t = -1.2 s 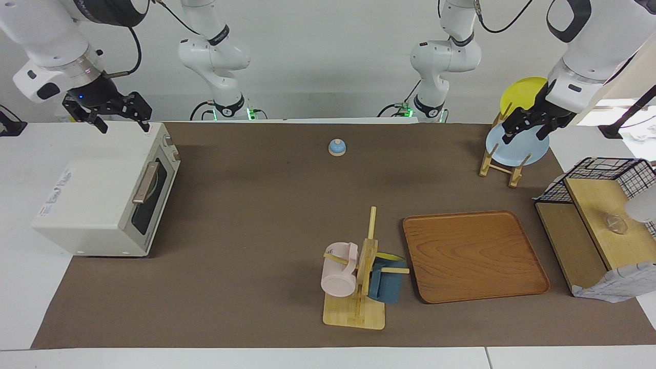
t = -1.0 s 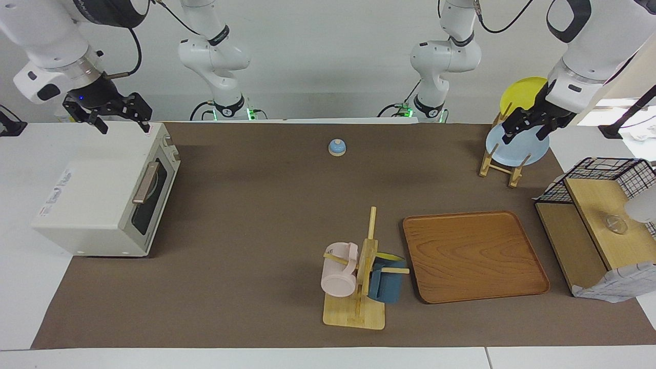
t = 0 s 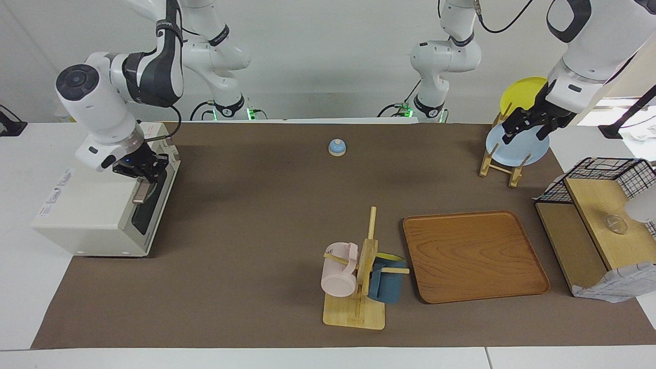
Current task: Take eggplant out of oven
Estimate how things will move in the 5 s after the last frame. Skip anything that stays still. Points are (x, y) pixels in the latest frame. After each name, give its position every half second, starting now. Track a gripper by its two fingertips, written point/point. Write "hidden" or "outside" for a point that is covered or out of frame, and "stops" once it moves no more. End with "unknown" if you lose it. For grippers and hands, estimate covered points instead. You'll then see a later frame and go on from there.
toaster oven door: (150, 197) (150, 196) (168, 202) (185, 209) stops
light green plate: hidden hidden hidden (148, 190) (148, 190) (153, 195) (170, 203) (264, 191) (335, 196) stops
dark purple eggplant: hidden hidden hidden hidden hidden hidden (168, 203) (262, 194) (332, 198) stops
robot's left gripper: (507, 142)/(539, 137) (507, 142)/(539, 137) (507, 142)/(539, 137) (507, 142)/(539, 137) (507, 142)/(539, 137) (507, 142)/(539, 137) (507, 142)/(538, 137) (526, 138)/(554, 131) (512, 144)/(537, 134) (429, 174)/(451, 163) (331, 204)/(348, 191)
robot's right gripper: (150, 180)/(152, 180) (148, 180)/(149, 180) (191, 196)/(192, 196) (215, 216)/(215, 216) (178, 197)/(195, 196) (179, 196)/(194, 195) (196, 193)/(197, 193) (299, 185)/(299, 185) (360, 200)/(362, 200) (296, 218)/(308, 219) (236, 216)/(237, 216)

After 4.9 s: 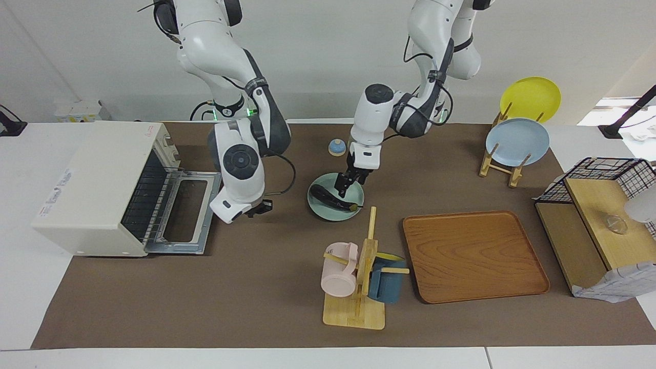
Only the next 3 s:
toaster oven door: (186, 211) (185, 210) (176, 204) (150, 197) stops
dark purple eggplant: (332, 198) (334, 197) (360, 198) (438, 213) (470, 237) (468, 244) (468, 244)
robot's left gripper: (337, 200)/(354, 187) (330, 209)/(340, 202) (352, 202)/(359, 198) (446, 219)/(453, 218) (466, 243)/(480, 240) (477, 190)/(504, 185) unknown
robot's right gripper: (243, 215)/(245, 215) (216, 219)/(217, 219) (202, 209)/(203, 208) (152, 182)/(162, 180) (116, 126)/(156, 121) (116, 127)/(155, 122) unknown

